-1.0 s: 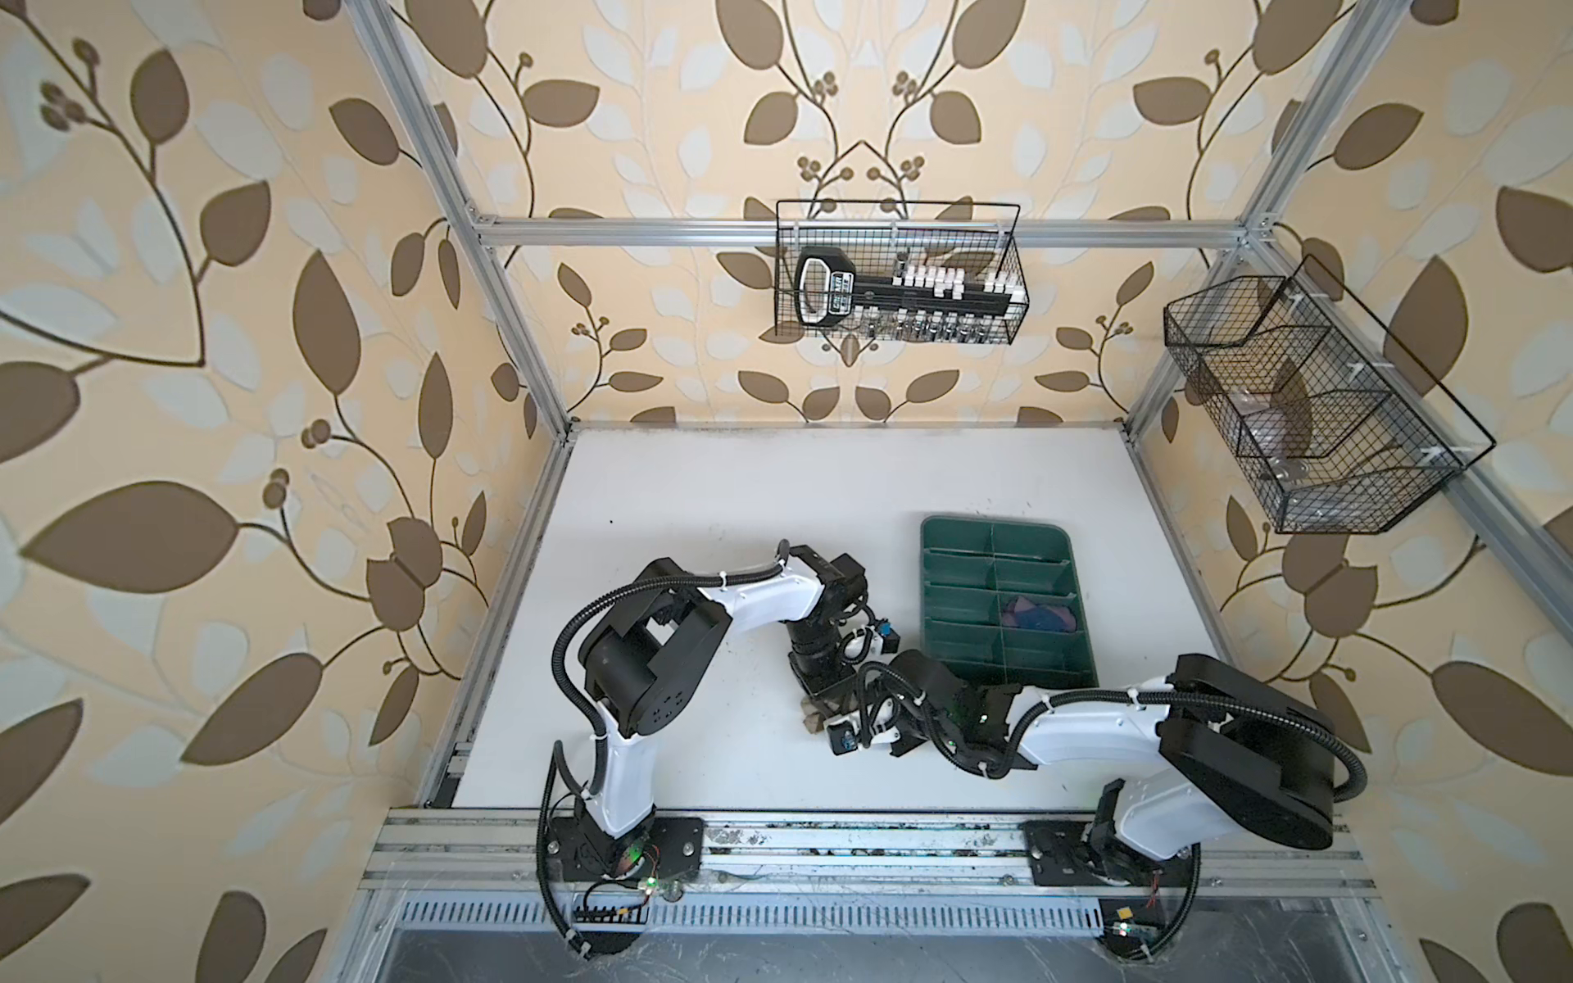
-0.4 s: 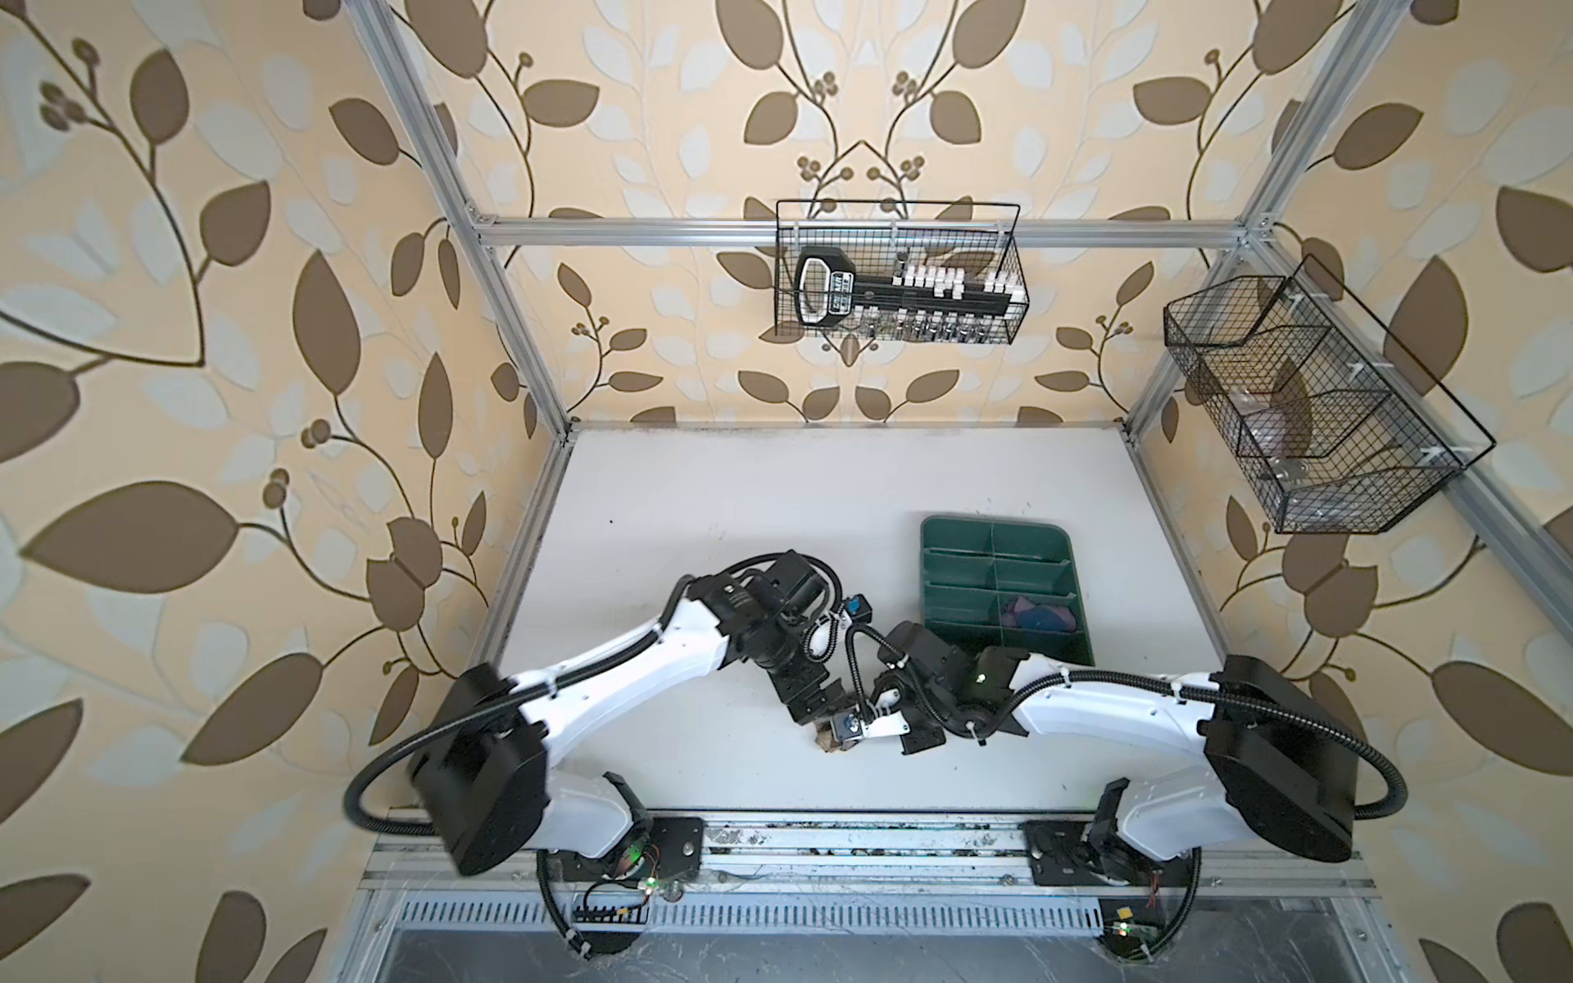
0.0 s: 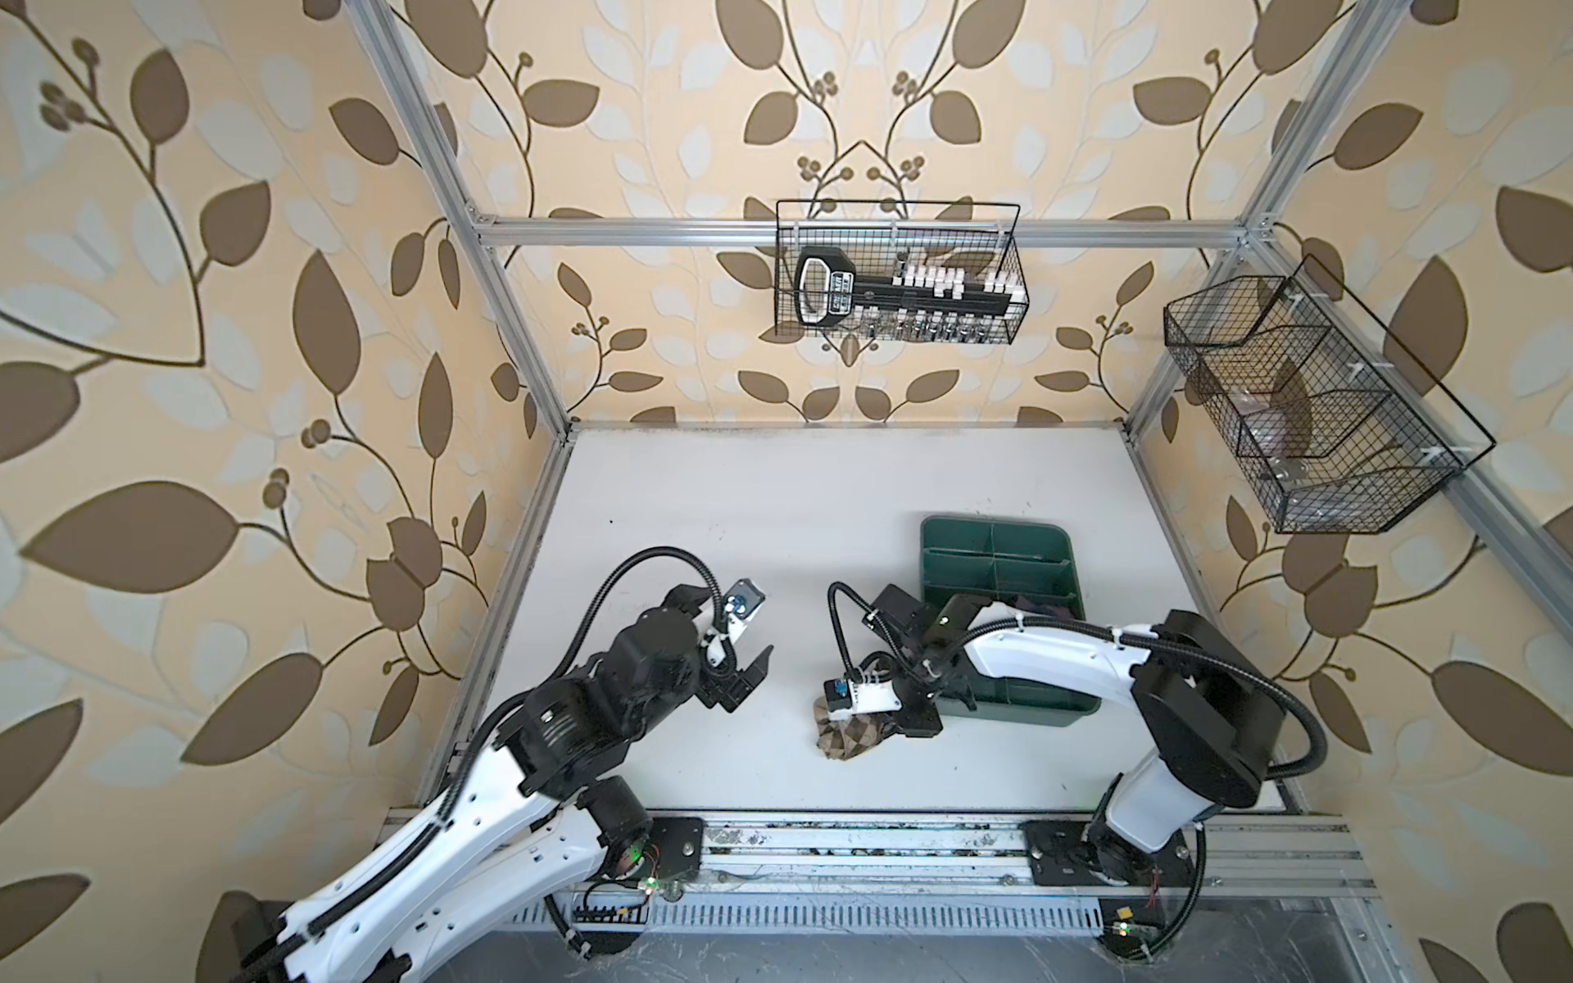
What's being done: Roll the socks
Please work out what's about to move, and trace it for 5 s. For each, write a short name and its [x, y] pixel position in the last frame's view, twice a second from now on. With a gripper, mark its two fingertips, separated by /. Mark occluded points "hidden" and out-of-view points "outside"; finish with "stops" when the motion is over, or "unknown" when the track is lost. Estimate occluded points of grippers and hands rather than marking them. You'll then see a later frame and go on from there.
brown argyle sock roll: [850, 725] hidden hidden hidden hidden hidden hidden hidden [887, 656] stops
green divided tray: [1005, 617] [1005, 617] [1005, 617] [1005, 617] [1005, 617] [1005, 617] [1002, 617] [975, 619] [938, 621] [925, 620] [922, 619]
blue and purple sock roll: [1040, 614] hidden hidden hidden hidden hidden [1036, 615] [1010, 618] [974, 619] [962, 617] [959, 617]
robot's left gripper: [718, 595]/[768, 648] [811, 684]/[812, 744] [850, 705]/[846, 755] [845, 715]/[846, 723] [829, 700]/[831, 712] [914, 618]/[916, 631] [976, 644]/[976, 655] [945, 656]/[945, 666] [882, 662]/[882, 672] [884, 645]/[887, 674] [883, 641]/[886, 674]
robot's right gripper: [879, 735]/[878, 732] [867, 735]/[866, 732] [868, 732]/[867, 730] [872, 726]/[872, 723] [903, 660]/[918, 590] [1137, 546]/[1224, 554] [1134, 584]/[1216, 596] [1111, 594]/[1189, 600] [1074, 593]/[1149, 592] [1064, 597]/[1137, 593] [1062, 597]/[1134, 593]

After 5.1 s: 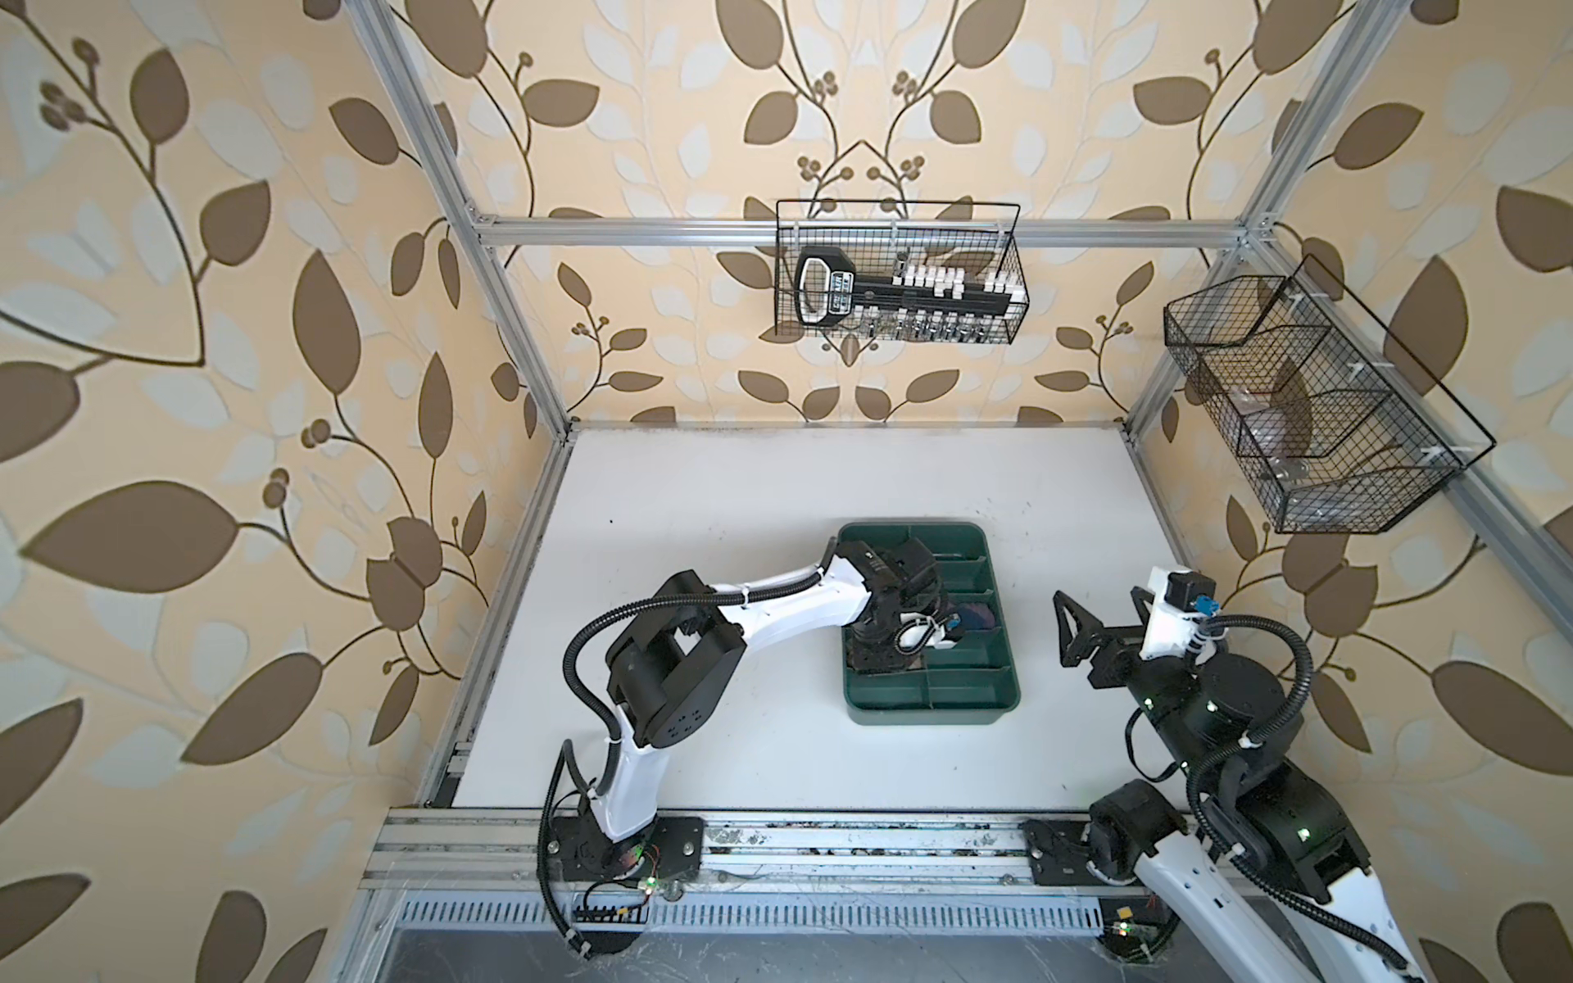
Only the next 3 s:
robot's left gripper: [880, 641]/[883, 673] [852, 637]/[855, 672] [763, 553]/[809, 611] [529, 625]/[596, 594] [574, 607]/[632, 583] [614, 586]/[672, 576] [614, 586]/[672, 575]
robot's right gripper: [1058, 595]/[1129, 591] [1032, 596]/[1100, 593] [1019, 575]/[1086, 581] [1064, 582]/[1137, 599] [1042, 586]/[1108, 593] [1026, 572]/[1089, 573] [1024, 572]/[1087, 573]

